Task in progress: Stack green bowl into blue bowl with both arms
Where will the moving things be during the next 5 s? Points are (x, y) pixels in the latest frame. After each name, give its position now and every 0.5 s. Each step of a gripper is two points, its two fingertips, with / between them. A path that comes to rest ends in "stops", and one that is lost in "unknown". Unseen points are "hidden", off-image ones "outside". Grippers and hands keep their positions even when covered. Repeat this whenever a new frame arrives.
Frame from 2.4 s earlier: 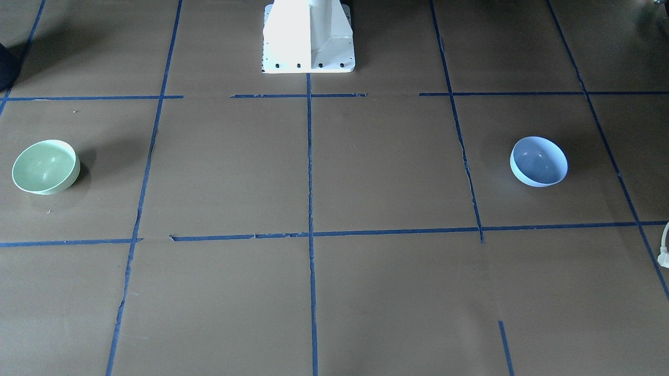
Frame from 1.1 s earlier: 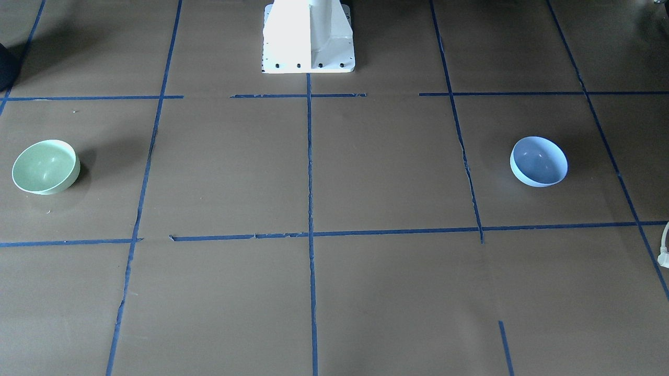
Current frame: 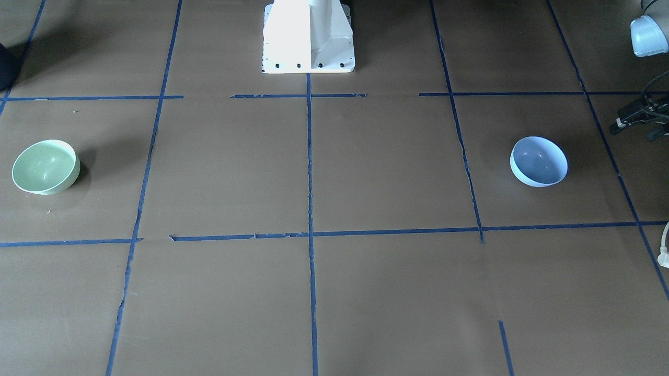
blue bowl: (538, 162) (538, 162) (538, 162) (538, 162) (485, 156) (427, 149) (355, 145) (319, 144) (313, 144) stops
robot's left gripper: (644, 138)/(610, 132) (590, 152)/(559, 153) (573, 156)/(545, 158) (562, 159)/(549, 160) (542, 150)/(541, 151) (478, 147)/(476, 147) (368, 141)/(366, 141) (340, 139)/(339, 139) (342, 137)/(333, 139) (363, 127)/(330, 134) (384, 107)/(348, 113)

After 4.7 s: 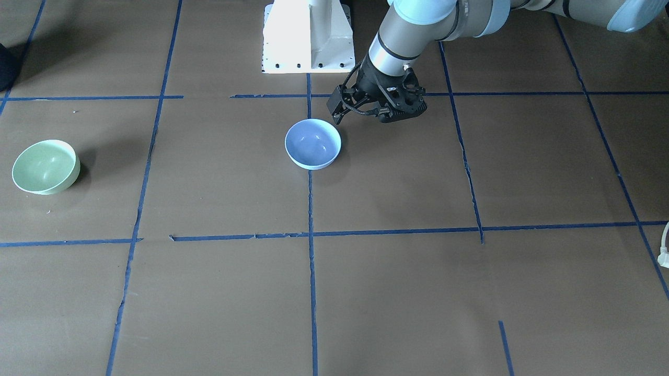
green bowl: (46, 167) (46, 167) (46, 167) (46, 167) (47, 167) (54, 166) (61, 166) (90, 165) (169, 163) (248, 162) (288, 150)
robot's left gripper: (373, 117)/(339, 124) (397, 101)/(362, 107) (442, 85)/(403, 87) (458, 78)/(419, 79) (460, 78)/(421, 80) (461, 79)/(422, 81) (463, 80)/(424, 83) (477, 93)/(438, 96) (514, 99)/(473, 103) (565, 113)/(521, 114) (600, 129)/(555, 128)
robot's right gripper: outside outside outside (18, 164)/outside (29, 165)/outside (31, 171)/(18, 171) (33, 171)/(32, 171) (64, 172)/(62, 173) (135, 178)/(133, 178) (223, 174)/(221, 175) (283, 154)/(281, 154)

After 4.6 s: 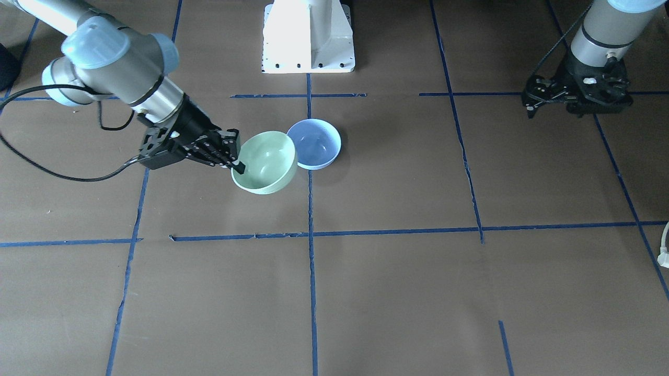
green bowl: (264, 162) (294, 147) (314, 138) stops
robot's left gripper: (575, 116)/(531, 117) (604, 132)/(559, 131) (618, 136)/(572, 134) (620, 136)/(574, 134) (619, 136)/(574, 133) (653, 144)/(609, 137) outside outside outside stops
robot's right gripper: (242, 170)/(241, 171) (287, 150)/(286, 151) (295, 142)/(293, 142) (298, 137)/(287, 139) (297, 121)/(265, 127) (257, 139)/(219, 143) (173, 145)/(129, 152) (53, 151)/(5, 163) outside outside outside

